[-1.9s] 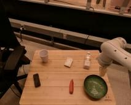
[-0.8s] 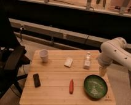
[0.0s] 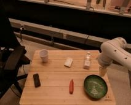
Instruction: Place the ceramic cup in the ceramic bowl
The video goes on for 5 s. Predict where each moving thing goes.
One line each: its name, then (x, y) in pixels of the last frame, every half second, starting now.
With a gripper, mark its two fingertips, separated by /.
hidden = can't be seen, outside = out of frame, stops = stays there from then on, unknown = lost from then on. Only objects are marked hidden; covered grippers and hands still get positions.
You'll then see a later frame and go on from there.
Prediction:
robot's right gripper: (100, 75)/(97, 61) (97, 74)/(93, 59) (95, 73)/(90, 58) (92, 71)/(86, 57) (87, 70)/(80, 56) (83, 68)/(76, 55) (80, 67)/(72, 54) (76, 65)/(67, 53) (73, 64)/(63, 53) (70, 63)/(60, 52) (68, 62)/(58, 52)

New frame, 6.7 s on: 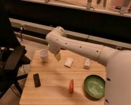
robot's right gripper: (58, 61)/(48, 51) (56, 61)/(46, 52) (55, 61)/(45, 52) (53, 61)/(43, 53) (51, 61)/(40, 53) (48, 61)/(38, 54) (47, 61)/(37, 54) (47, 61)/(36, 54) (48, 62)/(39, 53) (51, 62)/(43, 53) (51, 62)/(43, 53)

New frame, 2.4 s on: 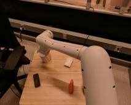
white ceramic cup: (44, 56) (44, 56) (43, 56) (43, 56) (43, 56) (42, 56) (42, 56) (42, 56) (42, 56) (41, 55) (40, 54)
robot's right gripper: (49, 61)/(39, 53) (48, 61)/(38, 54) (47, 61)/(37, 54) (48, 61)/(39, 53) (51, 62)/(42, 53) (52, 62)/(44, 53) (48, 61)/(41, 54) (46, 59)/(43, 56) (44, 57)/(43, 55) (44, 55)/(43, 53) (43, 52)/(41, 51)

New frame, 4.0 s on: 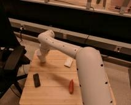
white ceramic cup: (42, 56) (41, 55) (40, 54) (40, 53) (39, 52) (38, 51) (38, 50) (37, 49) (36, 49) (36, 48) (35, 47)
robot's right gripper: (44, 57)/(43, 55) (44, 55)/(43, 53) (43, 52)/(41, 51) (42, 51)/(40, 49) (41, 50)/(39, 48) (40, 49)/(38, 48) (41, 49)/(38, 48) (40, 50)/(37, 48) (38, 48)/(35, 47) (40, 50)/(37, 48) (44, 50)/(41, 48)

